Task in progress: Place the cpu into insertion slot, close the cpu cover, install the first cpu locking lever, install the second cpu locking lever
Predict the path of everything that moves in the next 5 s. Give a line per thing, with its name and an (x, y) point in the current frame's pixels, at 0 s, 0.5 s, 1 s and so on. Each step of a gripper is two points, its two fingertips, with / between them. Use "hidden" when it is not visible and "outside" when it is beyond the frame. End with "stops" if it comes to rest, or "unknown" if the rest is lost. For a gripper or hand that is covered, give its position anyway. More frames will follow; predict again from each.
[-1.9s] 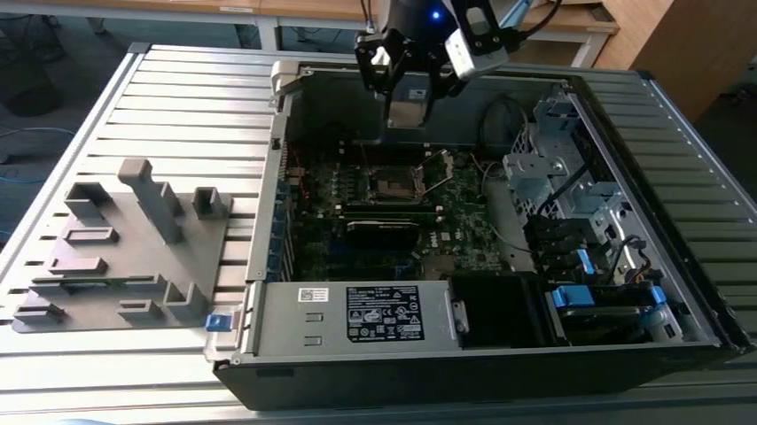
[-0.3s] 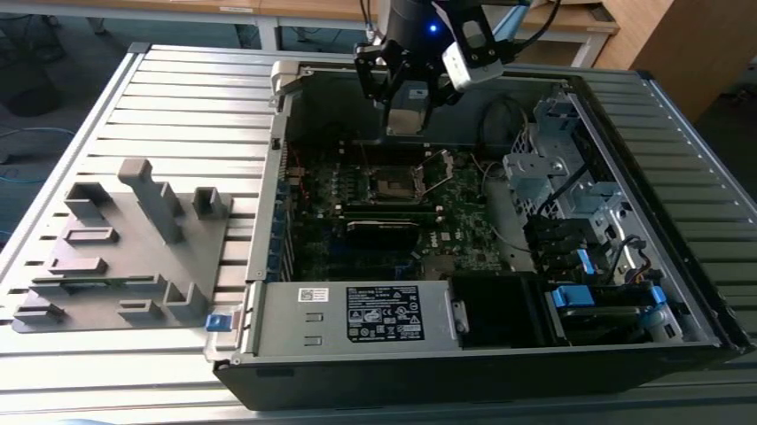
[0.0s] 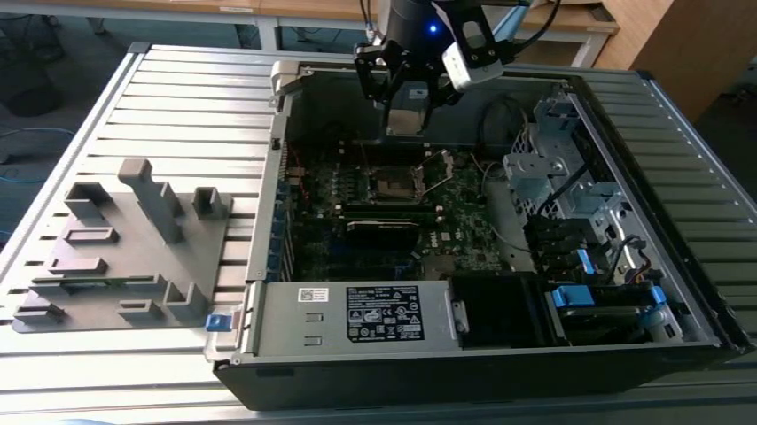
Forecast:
silver square CPU: (405, 122) (405, 122) (405, 122) (404, 126) (403, 132) (402, 137) (402, 140) (401, 141) (400, 143) stops
gripper: (423, 128)/(390, 128) (423, 128)/(390, 128) (423, 129)/(390, 128) (423, 132)/(390, 132) (422, 137)/(390, 137) (421, 142)/(389, 141) (421, 145)/(390, 145) (420, 145)/(389, 145) (419, 146)/(388, 146) stops

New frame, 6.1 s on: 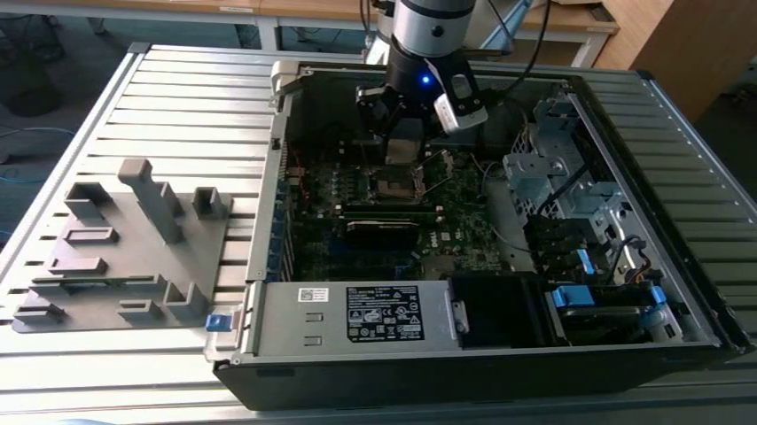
gripper: (420, 155)/(391, 155) (420, 155)/(391, 155) (420, 158)/(390, 158) (420, 158)/(390, 159) (419, 161)/(390, 161) (418, 164)/(390, 165) (418, 165)/(389, 165) (419, 166)/(390, 165) stops

